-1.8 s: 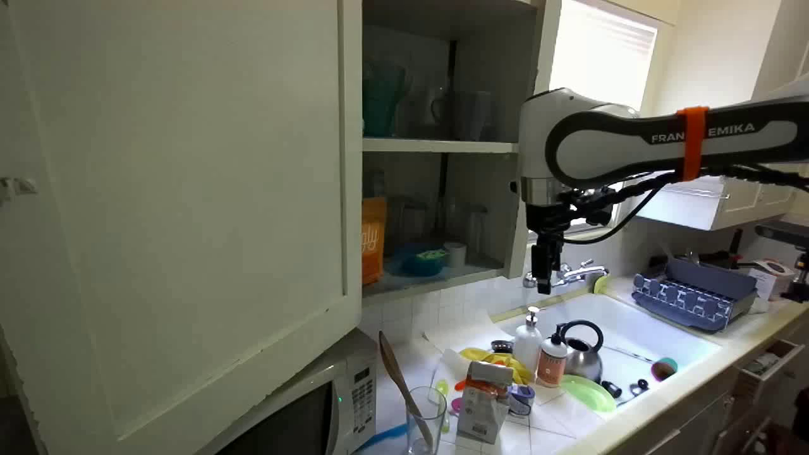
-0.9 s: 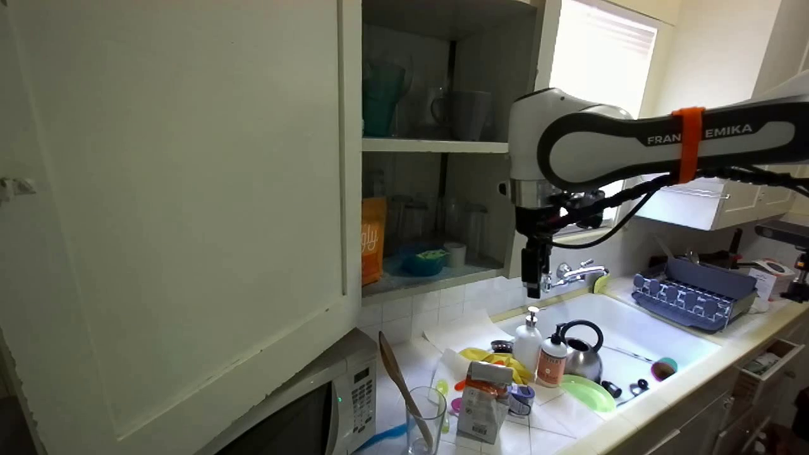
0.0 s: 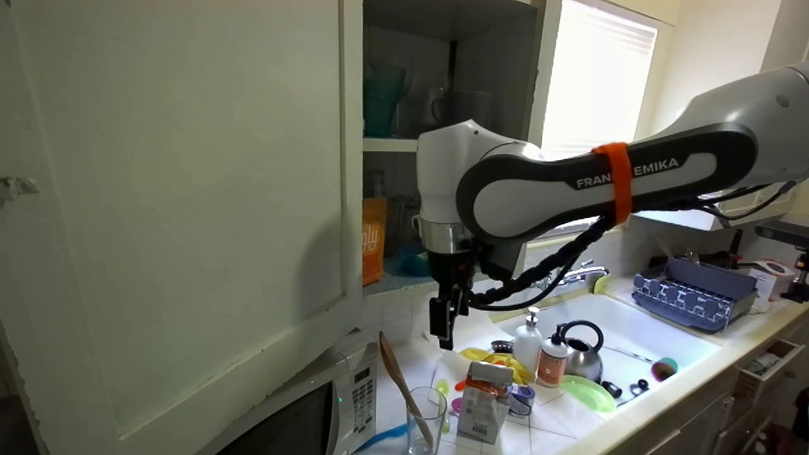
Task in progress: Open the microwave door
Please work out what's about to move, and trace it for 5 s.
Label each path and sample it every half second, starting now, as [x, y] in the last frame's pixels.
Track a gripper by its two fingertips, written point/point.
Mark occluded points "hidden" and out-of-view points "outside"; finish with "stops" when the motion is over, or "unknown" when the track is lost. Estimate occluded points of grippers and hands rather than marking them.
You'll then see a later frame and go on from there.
gripper: [462, 314]/[448, 346] [440, 340]/[419, 372] [414, 386]/[381, 413] [414, 392]/[379, 420] [404, 390]/[368, 419] [378, 393]/[342, 423] [364, 392]/[331, 418] [353, 394]/[334, 410] [351, 392]/[334, 406] [349, 396]/[334, 407] [351, 403]/[337, 413]

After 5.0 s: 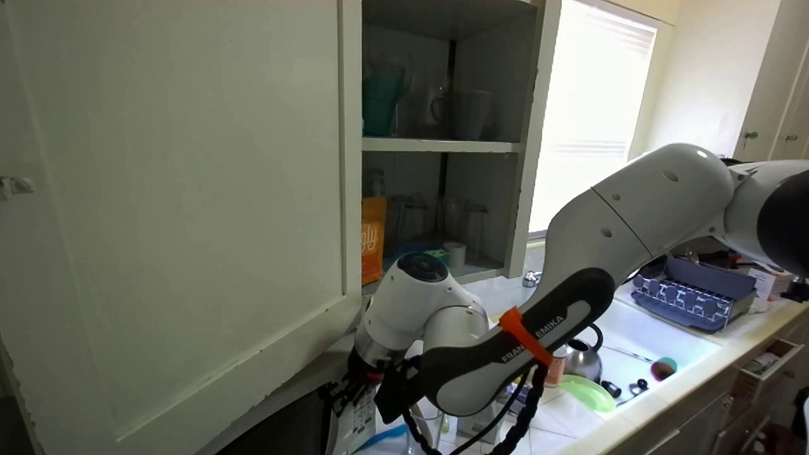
microwave door: [292, 426] [289, 429] [287, 431] [287, 433] [289, 438] [303, 450] hidden hidden hidden hidden hidden
gripper: [351, 403]/[337, 413] [350, 410]/[336, 420] [349, 434]/[334, 445] [348, 440]/[334, 451] [350, 451]/outside outside outside outside outside [437, 439]/outside [391, 389]/[391, 389]

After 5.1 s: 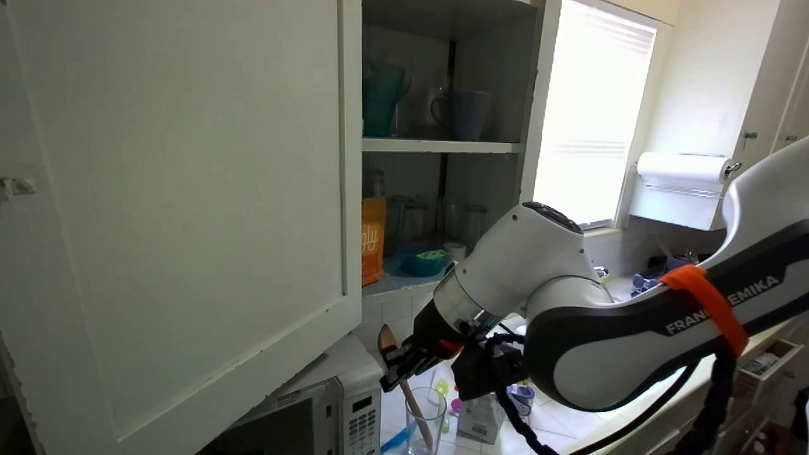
gripper: [385, 387]/[385, 387] [336, 442]/[335, 442] [324, 438]/[323, 438] [326, 451]/[325, 451] outside outside outside outside outside outside outside

